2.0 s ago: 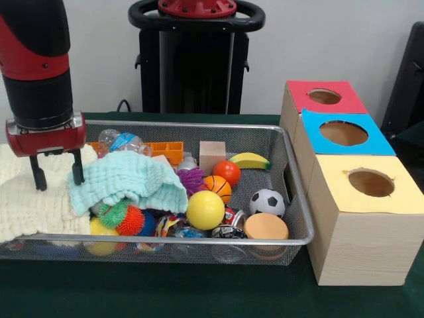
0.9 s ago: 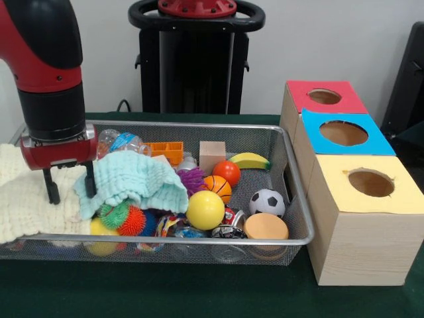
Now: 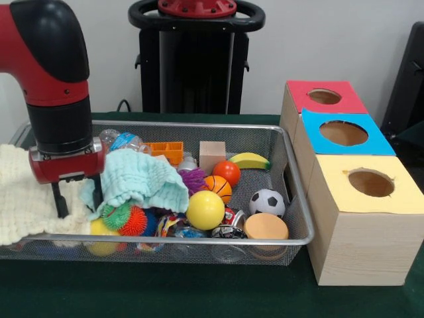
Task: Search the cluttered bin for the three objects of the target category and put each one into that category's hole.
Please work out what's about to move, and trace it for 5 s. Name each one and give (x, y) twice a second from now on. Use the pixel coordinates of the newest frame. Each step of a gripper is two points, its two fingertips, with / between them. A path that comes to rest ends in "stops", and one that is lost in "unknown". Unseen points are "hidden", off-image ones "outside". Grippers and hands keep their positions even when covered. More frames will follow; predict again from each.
cream cloth: (41, 194) (41, 195) (40, 197) (40, 197) (40, 197) (42, 196) (53, 192) (58, 190) (81, 182) (105, 171) (118, 164)
light blue cloth: (136, 182) (137, 181) (139, 181) (140, 181) (138, 181) (144, 180) (152, 178) (155, 177) (168, 170) (185, 162) (193, 158)
multicoloured polka-dot cloth: hidden hidden hidden hidden hidden hidden hidden hidden (41, 213) (61, 186) (75, 172)
green and orange spiky ball: (125, 218) (124, 218) (123, 218) (123, 218) (124, 218) (129, 217) (132, 214) (135, 213) (131, 217) (134, 221) (133, 225)
blue spiky ball: hidden hidden hidden hidden hidden (68, 223) (73, 222) (74, 222) (77, 220) (83, 213) (94, 206)
gripper: (94, 211)/(67, 218) (98, 215)/(71, 222) (86, 219)/(86, 219) (88, 220)/(88, 220) (83, 211)/(83, 211) (99, 192)/(99, 192) (117, 186)/(117, 186) (122, 183)/(122, 183) (146, 170)/(146, 170) (161, 162)/(161, 162) (170, 156)/(170, 156)

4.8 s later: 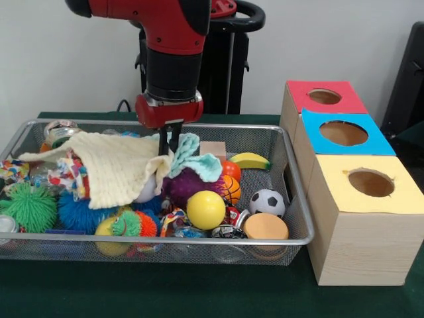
cream cloth: (114, 166) (124, 161) (136, 159) (155, 158) (166, 158) (169, 160) (175, 160) (186, 160) (192, 161) (194, 162) (198, 162)
light blue cloth: (190, 158) (198, 158) (211, 161) (221, 166) (226, 166) (227, 164) (227, 157) (231, 156) (234, 156) stops
multicoloured polka-dot cloth: (70, 176) (82, 166) (90, 158) (103, 143) (110, 146) (111, 148) (112, 150) (113, 166) (115, 172) stops
blue spiky ball: (87, 209) (103, 200) (115, 197) (123, 194) (131, 197) (135, 200) stops
crushed clear plastic bottle: (48, 180) (52, 181) (54, 183) stops
gripper: (166, 158)/(166, 158) (176, 155)/(176, 155) (190, 153)/(190, 153) (202, 150)/(202, 150) (214, 147)/(214, 147) (217, 145)/(217, 145) (221, 145)/(221, 145) (235, 145)/(235, 145) (238, 145)/(238, 145) (240, 145)/(240, 145) (246, 144)/(246, 144)

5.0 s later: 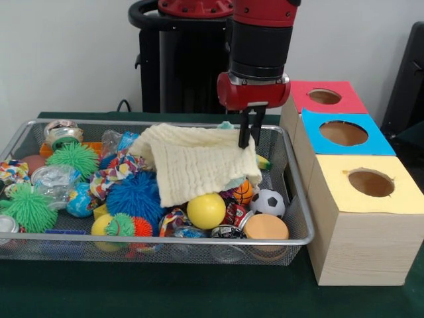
light blue cloth: (237, 155) (238, 154) (241, 157) (242, 158) (242, 158) (243, 157) stops
gripper: (246, 144)/(246, 144) (250, 143)/(250, 143) (250, 143)/(250, 143) (250, 143)/(250, 143) (249, 143)/(249, 143) (249, 143)/(249, 143) (261, 142)/(238, 144) (261, 141)/(238, 144) (238, 133)/(215, 135) (197, 128)/(171, 129) (169, 130)/(141, 131)

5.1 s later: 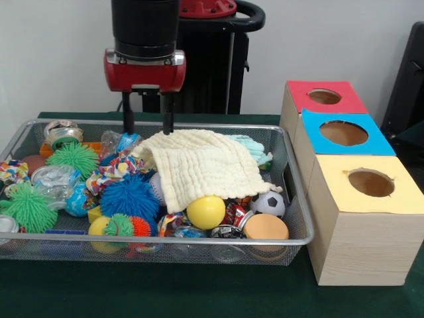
gripper: (163, 130)/(135, 131) (122, 126)/(92, 126) (85, 112)/(54, 111) (75, 109)/(44, 108) (88, 114)/(58, 114) (97, 120)/(69, 121) (95, 131)/(68, 134) (95, 139)/(69, 142) (105, 146)/(80, 150) (114, 153)/(90, 157) (113, 156)/(89, 160)

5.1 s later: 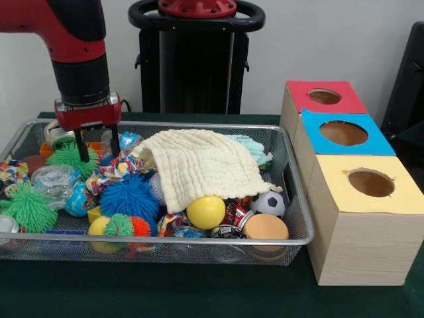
multicoloured polka-dot cloth: (115, 173) (115, 173) (115, 173) (115, 173) (109, 179) (105, 187) (106, 190) (107, 197) stops
green spiky ball: (73, 161) (73, 161) (73, 161) (73, 162) (75, 167) (78, 171) (78, 171) (75, 170) (74, 166) stops
blue globe ball: (79, 199) (79, 199) (79, 199) (79, 199) (73, 214) (70, 223) (69, 221) (66, 217) stops
crushed clear plastic bottle: (56, 185) (56, 185) (56, 185) (56, 185) (56, 198) (54, 212) (53, 213) (50, 214) (46, 215) stops
gripper: (112, 156)/(89, 161) (107, 157)/(83, 162) (111, 163)/(88, 168) (116, 171)/(93, 177) (111, 187)/(87, 194) (110, 200)/(85, 206) (114, 198)/(89, 206) (100, 188)/(74, 194) (68, 170)/(38, 175) (61, 155)/(32, 158) (80, 150)/(53, 154)

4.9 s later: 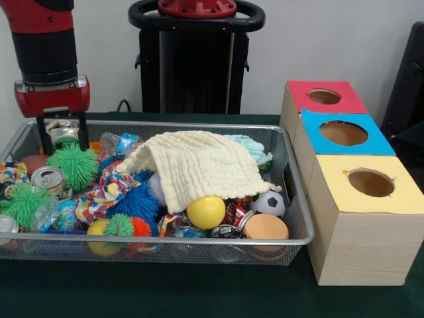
multicoloured polka-dot cloth: (105, 195) (105, 195) (105, 195) (105, 195) (105, 195) (105, 195) (105, 195) (106, 195) (103, 201) (101, 211) (101, 211)
green spiky ball: (74, 166) (74, 166) (74, 166) (74, 166) (75, 168) (78, 174) (78, 176) (83, 176) (85, 174) stops
crushed silver can: (48, 182) (48, 182) (48, 182) (48, 182) (48, 182) (48, 184) (47, 185) (54, 189) (57, 186) stops
crushed green and silver can: (64, 135) (64, 135) (64, 135) (64, 135) (68, 141) (72, 149) (70, 154) (78, 156) (77, 153) (73, 150) (74, 150)
gripper: (77, 150)/(50, 154) (74, 149)/(48, 153) (66, 144)/(41, 147) (70, 145)/(47, 149) (82, 157)/(59, 161) (87, 169)/(64, 173) (87, 176)/(65, 181) (101, 183)/(78, 190) (108, 181)/(81, 189) (89, 164)/(59, 170) (109, 165)/(81, 171)

